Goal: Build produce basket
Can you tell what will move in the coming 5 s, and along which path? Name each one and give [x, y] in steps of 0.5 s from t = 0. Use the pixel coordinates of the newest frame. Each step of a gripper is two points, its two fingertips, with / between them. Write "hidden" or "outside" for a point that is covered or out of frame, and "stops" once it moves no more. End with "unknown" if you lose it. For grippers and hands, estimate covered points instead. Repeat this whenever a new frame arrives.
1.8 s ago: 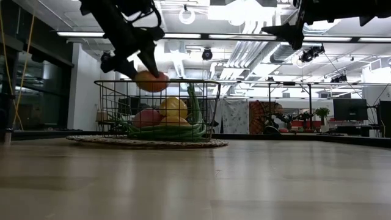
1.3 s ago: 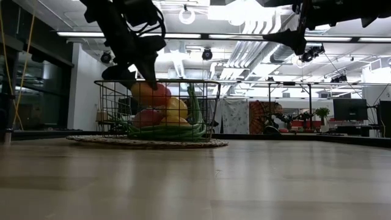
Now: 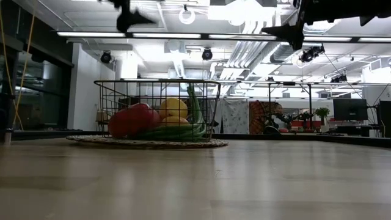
robot's left gripper: [158, 25]/[164, 4] [145, 1]/outside [144, 2]/outside [144, 2]/outside [144, 1]/outside outside [143, 10]/[143, 10] [143, 12]/[143, 12] [142, 15]/[142, 15] stops
robot's right gripper: [263, 0]/[261, 31] outside/[260, 23] outside/[259, 12] outside/[260, 11] outside/[260, 8] outside outside/[263, 5] outside outside outside outside

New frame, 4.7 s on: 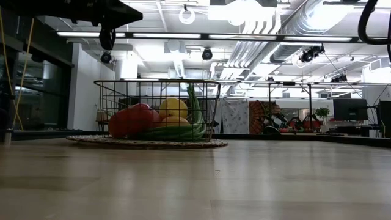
robot's right gripper: outside outside outside outside/[386, 30] outside [368, 7]/[376, 46] outside outside outside outside outside

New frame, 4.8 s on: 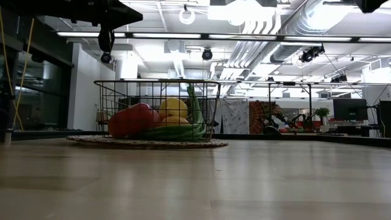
dark red pomegranate: hidden hidden hidden hidden hidden [285, 31] [217, 1] [215, 0] [211, 0] [202, 0] [194, 1]
robot's left gripper: [143, 18]/[143, 18] [143, 18]/[143, 18] [143, 18]/[143, 18] [143, 18]/[143, 18] [143, 18]/[143, 18] [142, 10]/[142, 10] outside outside [180, 2]/outside outside outside
robot's right gripper: outside outside outside outside outside [255, 5]/[258, 42] outside/[223, 7] outside/[222, 8] outside/[211, 9] outside/[203, 12] outside/[197, 9]

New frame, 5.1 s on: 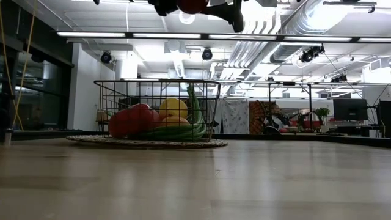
dark red pomegranate: [192, 1] [192, 1] [192, 1] [190, 2] hidden hidden hidden [153, 59] [152, 84] [155, 93] [160, 99]
robot's left gripper: outside outside outside [197, 2]/outside [162, 2]/outside outside outside [154, 32]/[163, 9] [147, 99]/[166, 89] [151, 101]/[170, 92] [153, 100]/[172, 89]
robot's right gripper: outside/[197, 8] outside/[197, 10] outside/[197, 10] outside/[205, 9] outside/[241, 17] outside/[234, 13] outside/[232, 10] outside/[233, 12] outside/[233, 15] stops

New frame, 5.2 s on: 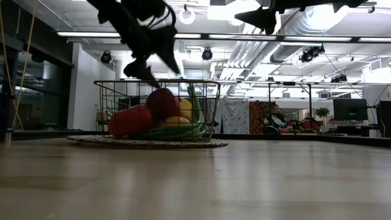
robot's left gripper: [160, 90]/[178, 76] [172, 12]/outside [146, 9]/outside [144, 10]/outside [144, 11]/outside [134, 20]/outside outside outside outside outside outside
robot's right gripper: outside/[233, 17] outside/[233, 16] outside/[233, 14] outside/[231, 1] outside/[232, 13] outside/[233, 19] outside/[233, 19] outside/[233, 21] outside/[234, 25] outside/[235, 28] outside/[235, 29]

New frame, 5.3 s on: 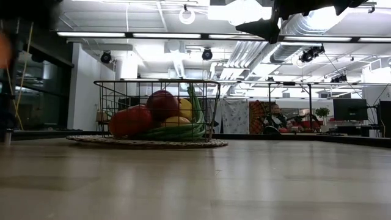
orange: [0, 50] [63, 34] [125, 18] [163, 9] [164, 11] [153, 76] [150, 89] [145, 95] [139, 106] stops
robot's left gripper: outside outside [167, 9]/outside [166, 14]/outside [166, 22]/outside [148, 79]/[166, 70] [146, 91]/[163, 86] [141, 91]/[161, 87] [147, 67]/[164, 54] [154, 13]/outside [154, 5]/outside
robot's right gripper: outside/[235, 29] outside/[234, 23] outside/[233, 16] outside/[233, 16] outside/[233, 16] outside/[233, 18] outside/[234, 20] outside/[234, 22] outside/[235, 24] outside/[235, 23] outside/[234, 21]

